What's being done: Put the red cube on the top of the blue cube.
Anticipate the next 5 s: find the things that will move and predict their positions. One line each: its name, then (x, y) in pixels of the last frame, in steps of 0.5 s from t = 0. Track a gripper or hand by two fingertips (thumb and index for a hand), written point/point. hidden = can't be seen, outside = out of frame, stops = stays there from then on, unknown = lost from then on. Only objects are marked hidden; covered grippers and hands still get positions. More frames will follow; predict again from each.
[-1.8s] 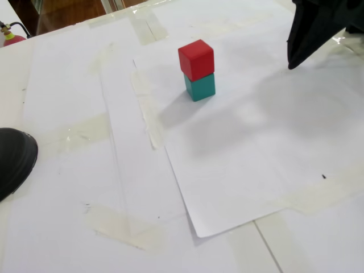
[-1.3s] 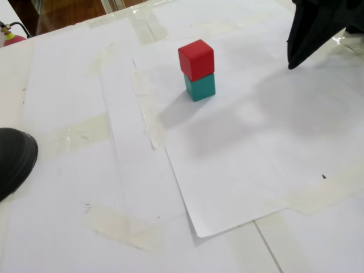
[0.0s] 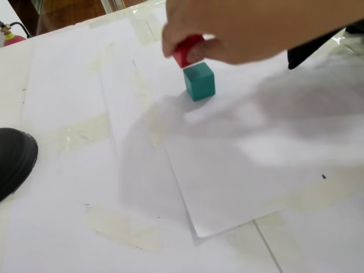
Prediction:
red cube: (189, 49) (209, 61) (204, 104) (233, 83) stops
teal cube: (200, 82) (200, 82) (220, 140) stops
black robot gripper: (289, 66)/(291, 69) (289, 66)/(291, 69) outside (289, 66)/(291, 69) (289, 66)/(291, 69) (287, 63)/(288, 66) (284, 22)/(286, 24) outside outside (251, 10)/(254, 16) (245, 23)/(249, 28)
human hand: (190, 59)/(167, 54) (177, 66)/(171, 55) (220, 174)/(197, 139) outside outside outside outside outside outside outside outside

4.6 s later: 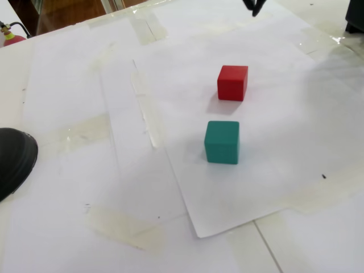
red cube: (233, 83) (233, 83) (233, 83) (233, 83) (233, 83) (233, 83) (234, 83) (237, 83) (241, 82) (239, 73) (238, 65)
black robot gripper: (251, 10)/(254, 16) (238, 29)/(249, 34) (209, 56)/(254, 60) (199, 64)/(258, 72) (203, 76)/(258, 82) (207, 86)/(259, 90) (214, 87)/(258, 90) (220, 90)/(257, 91) (225, 90)/(255, 91) (223, 82)/(255, 83) (221, 75)/(255, 75)

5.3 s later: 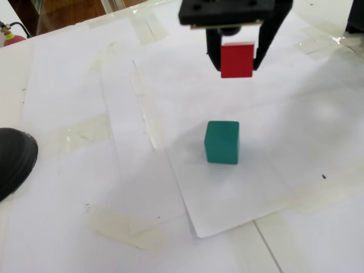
red cube: (237, 60) (236, 73) (234, 86) (232, 98) (229, 102) (225, 107) (221, 112) (216, 119) (216, 121) hidden hidden
black robot gripper: (220, 71)/(255, 70) (216, 84)/(254, 83) (213, 97)/(254, 97) (210, 109)/(253, 108) (207, 113)/(249, 113) (204, 117)/(246, 118) (200, 122)/(241, 123) (197, 128)/(236, 130) (191, 129)/(235, 131) (181, 128)/(242, 132) (185, 136)/(259, 137)

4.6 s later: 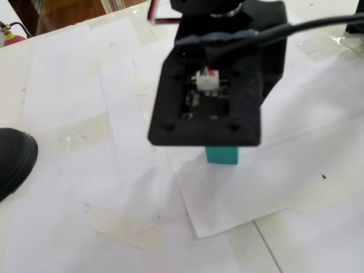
red cube: hidden hidden (214, 121) (214, 121) (214, 121) (214, 121) (214, 118) (224, 106) (270, 94) (246, 65) (246, 65)
teal cube: (222, 142) hidden (222, 142) (222, 142) (222, 142) (222, 142) (222, 142) (220, 131) (215, 92) (219, 68) (219, 68)
black robot gripper: (179, 128)/(244, 133) (187, 138)/(262, 138) (181, 84)/(255, 91) (188, 0)/(250, 20) outside outside (294, 39)/(296, 42) (294, 53)/(296, 58) (296, 57)/(298, 63) (295, 56)/(297, 62) (299, 60)/(302, 65)
human hand: outside outside outside outside outside outside outside (249, 138)/(211, 130) (229, 101)/(202, 107) outside (325, 92)/(307, 86)

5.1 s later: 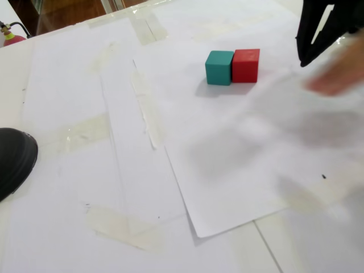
black robot gripper: (300, 60)/(303, 66) (311, 26)/(312, 32) outside outside outside (255, 27)/(257, 31) (254, 31)/(256, 37) (249, 40)/(253, 52) (245, 49)/(249, 67) (243, 55)/(248, 77) (245, 57)/(248, 82)

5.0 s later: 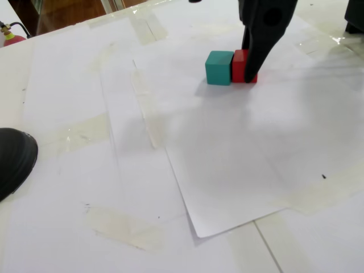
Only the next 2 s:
red cube: (246, 65) (247, 67) (244, 54) (239, 37) (235, 23)
black robot gripper: (245, 57)/(248, 82) (245, 60)/(247, 83) (241, 49)/(243, 70) (237, 34)/(238, 54) (233, 23)/(234, 41)

